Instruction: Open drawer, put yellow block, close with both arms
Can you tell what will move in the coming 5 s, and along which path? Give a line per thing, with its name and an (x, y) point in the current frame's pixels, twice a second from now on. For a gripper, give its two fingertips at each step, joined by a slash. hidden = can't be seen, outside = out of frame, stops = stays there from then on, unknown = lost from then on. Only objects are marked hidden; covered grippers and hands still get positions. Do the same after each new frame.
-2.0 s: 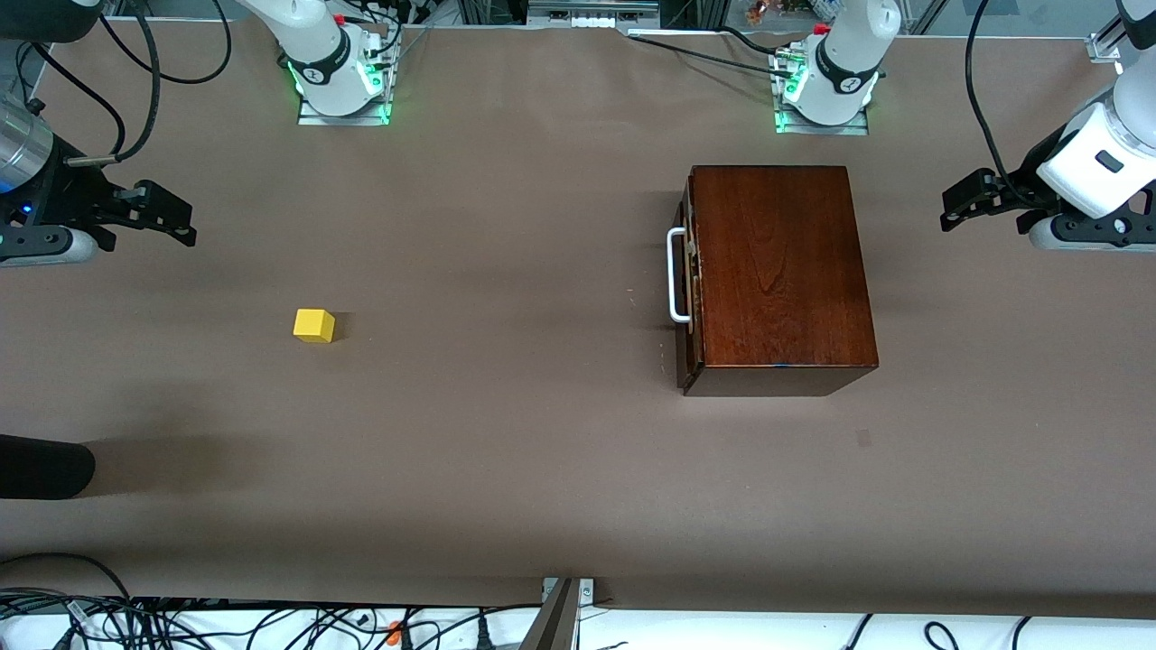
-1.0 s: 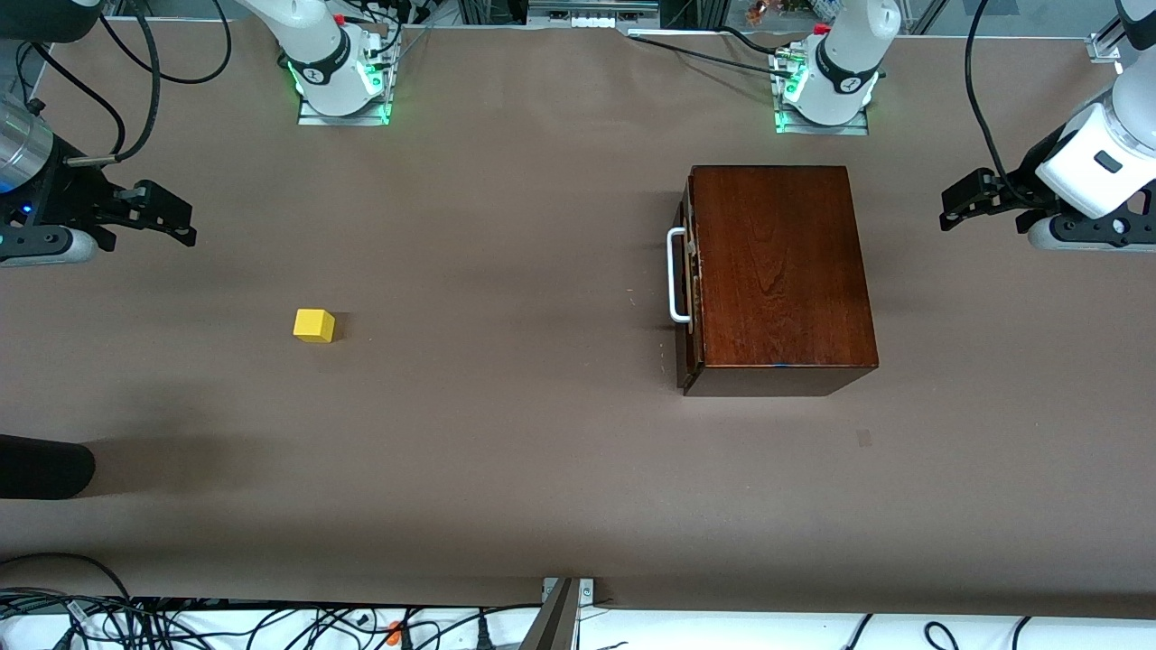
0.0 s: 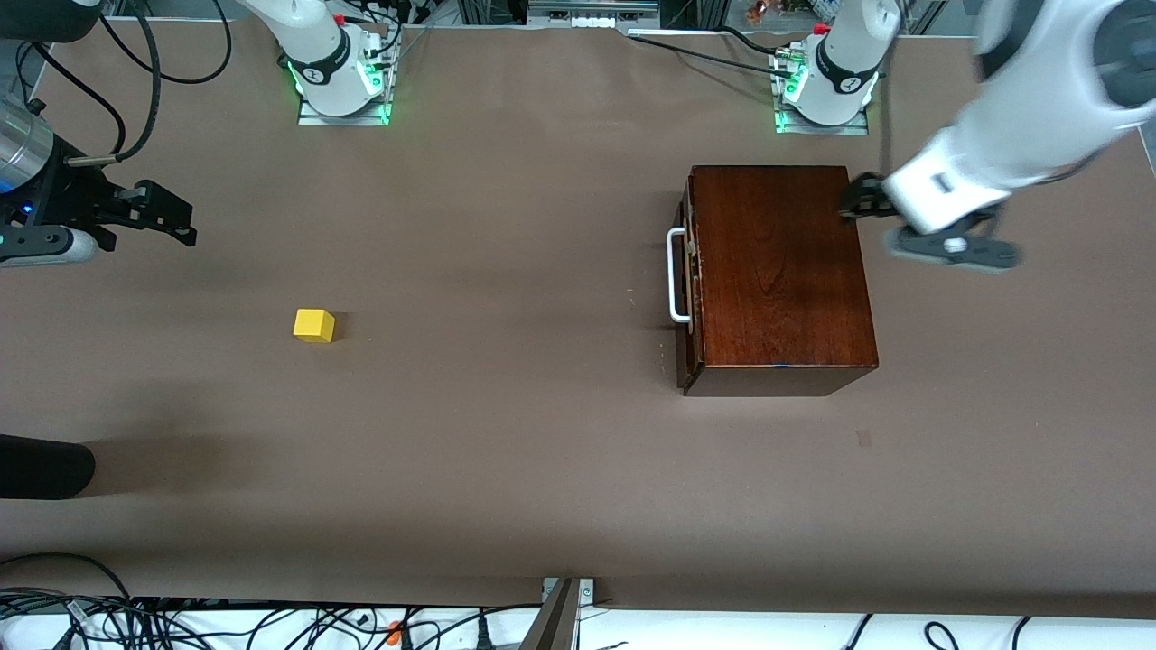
wooden drawer with white handle: (762, 276) (762, 276) (762, 276) (762, 276) (762, 276) (762, 276) (762, 276) (759, 276) (745, 276) (739, 276) (732, 276)
robot's left gripper: (845, 220)/(913, 231) (710, 250)/(772, 256) (650, 284)/(707, 284) (630, 278)/(683, 272) (635, 281)/(686, 275) (631, 286)/(681, 279) (624, 292)/(673, 285) (615, 297)/(665, 291) (597, 295)/(647, 291) stops
robot's right gripper: (120, 247)/(193, 242) (121, 247)/(194, 242) (121, 247)/(194, 242) (122, 246)/(195, 241) (133, 244)/(206, 238) (161, 259)/(230, 253) (203, 279)/(267, 272) (259, 316)/(312, 311) (279, 327)/(328, 324) (282, 326)/(329, 324) (291, 330)/(330, 329)

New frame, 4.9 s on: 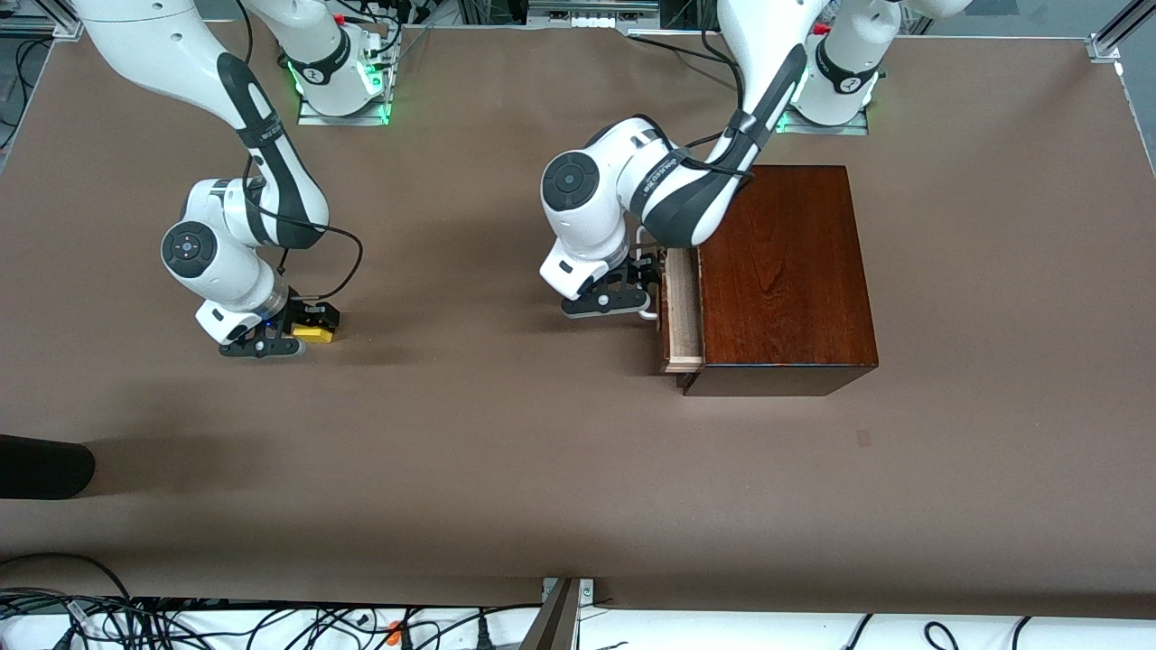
yellow block: (314, 325) (310, 325) (311, 325) (342, 319) (381, 311) (473, 279) (566, 247) (642, 222) (666, 235) stops
robot's left gripper: (591, 292)/(642, 286) (581, 281)/(631, 278) (573, 284)/(626, 281) (672, 258)/(737, 262) (837, 234)/(911, 248) (925, 236)/(998, 249) (937, 227)/(1008, 237) stops
robot's right gripper: (290, 330)/(331, 329) (298, 331)/(325, 330) (296, 331)/(324, 330) (317, 330)/(345, 323) (360, 321)/(388, 308) (459, 296)/(482, 272) (582, 250)/(593, 224) (647, 236)/(653, 210) (672, 251)/(674, 226) (679, 254)/(678, 228) (681, 248)/(681, 222)

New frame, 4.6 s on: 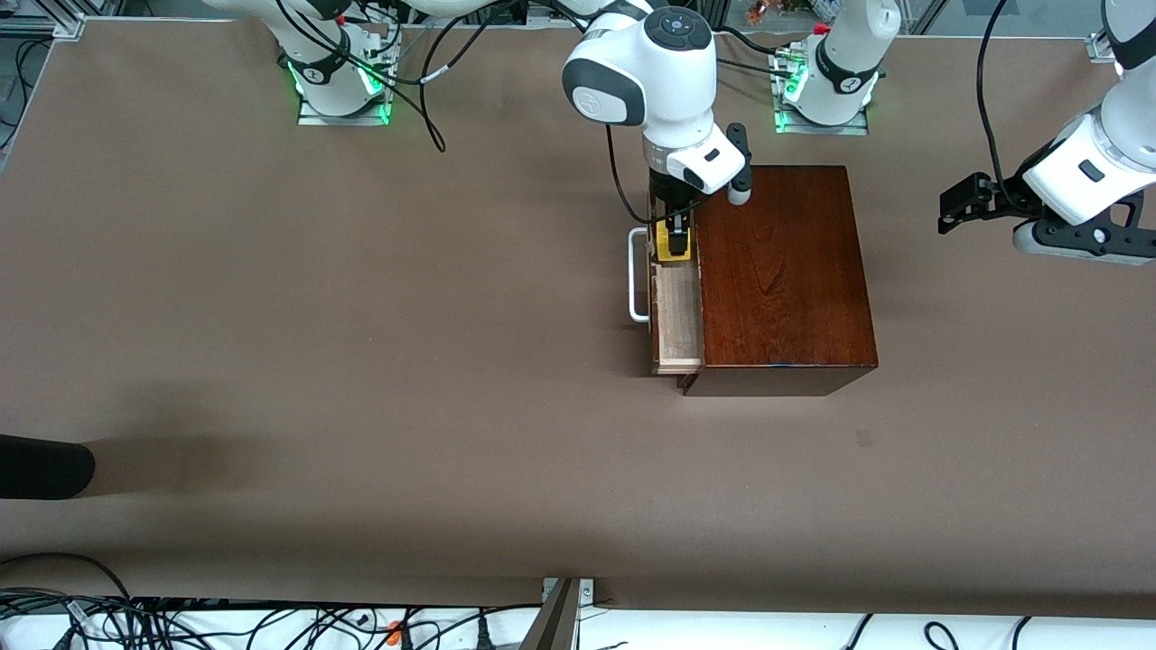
robot's left gripper: (943, 227)/(1013, 235) (942, 225)/(1012, 234) (942, 224)/(1011, 232) (941, 224)/(1011, 232) (940, 224)/(1009, 232) (940, 224)/(1009, 232) (940, 224)/(1009, 232) (938, 223)/(1008, 232) (930, 222)/(1001, 232) (892, 217)/(965, 233) (836, 233)/(901, 247)
robot's right gripper: (679, 254)/(679, 228) (681, 248)/(681, 222) (679, 251)/(679, 225) (680, 255)/(680, 229) (679, 257)/(679, 231) (678, 259)/(678, 233) (675, 267)/(675, 231) (680, 262)/(686, 213) (576, 305)/(603, 248) (353, 361)/(408, 306) (204, 330)/(271, 294)

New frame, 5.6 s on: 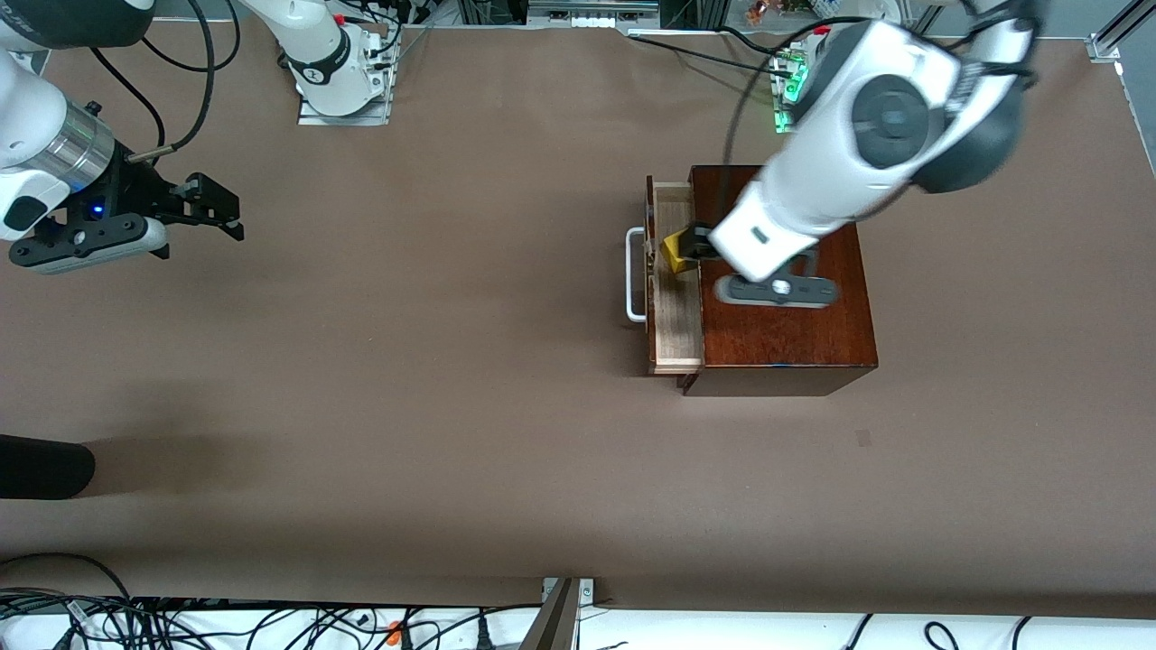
wooden drawer with white handle: (721, 276) (721, 276) (721, 276) (721, 276) (721, 276) (722, 276) (735, 276) (747, 276) (758, 276) stops
robot's left gripper: (685, 261)/(747, 264) (589, 257)/(647, 259) (566, 272)/(620, 277) (562, 253)/(607, 280) (576, 250)/(601, 293) (616, 266)/(619, 313) (635, 269)/(635, 317) (667, 275)/(670, 325) (674, 277)/(677, 327) stops
robot's right gripper: (172, 254)/(240, 238) (157, 253)/(226, 240) (130, 240)/(202, 228) (133, 249)/(204, 238) stops

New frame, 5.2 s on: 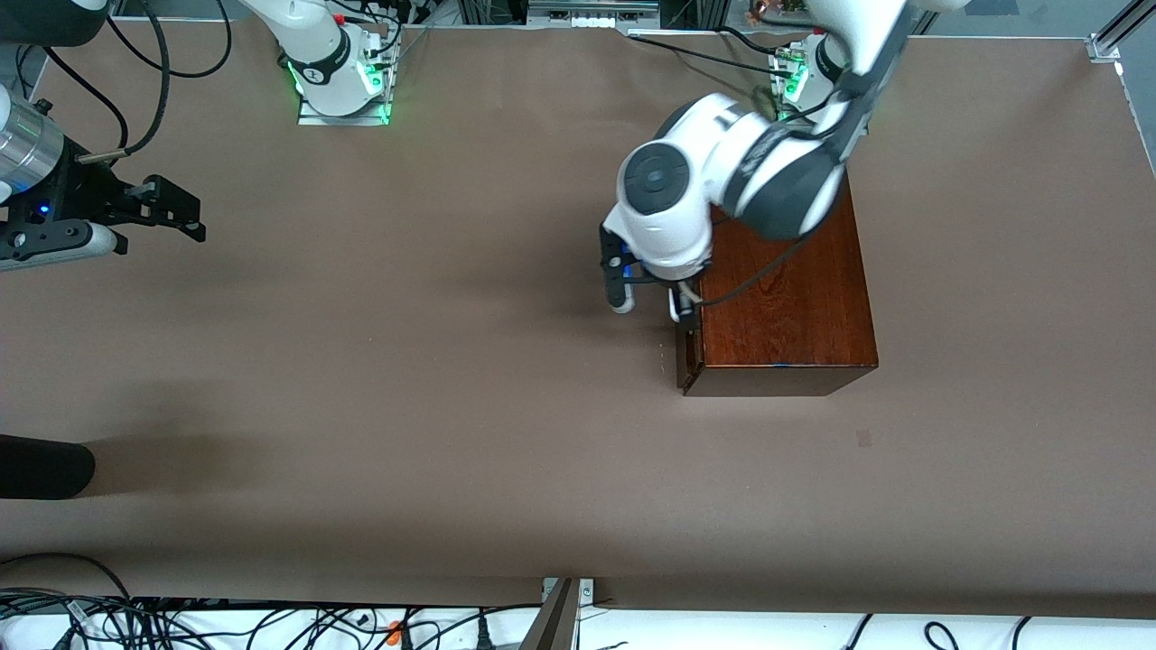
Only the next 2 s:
robot's left gripper: (681, 266)/(689, 319) (796, 274)/(837, 327) (885, 273)/(947, 311) (908, 248)/(980, 258) (925, 229)/(996, 239)

